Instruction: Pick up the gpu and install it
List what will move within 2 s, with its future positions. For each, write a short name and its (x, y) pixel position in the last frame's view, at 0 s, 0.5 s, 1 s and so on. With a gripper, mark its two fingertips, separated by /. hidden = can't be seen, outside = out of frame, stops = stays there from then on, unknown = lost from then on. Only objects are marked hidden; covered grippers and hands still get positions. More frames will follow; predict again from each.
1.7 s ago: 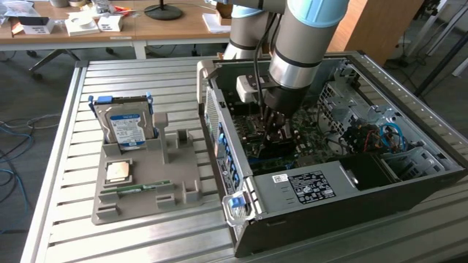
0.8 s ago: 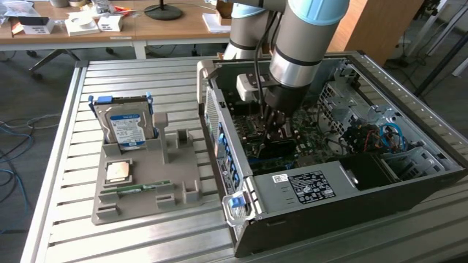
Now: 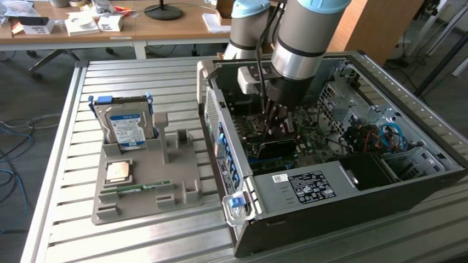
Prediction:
gripper: (268, 135)/(268, 135) (269, 132)/(269, 132) (270, 128)/(270, 128) (271, 124)/(271, 125) (272, 122)/(272, 122)

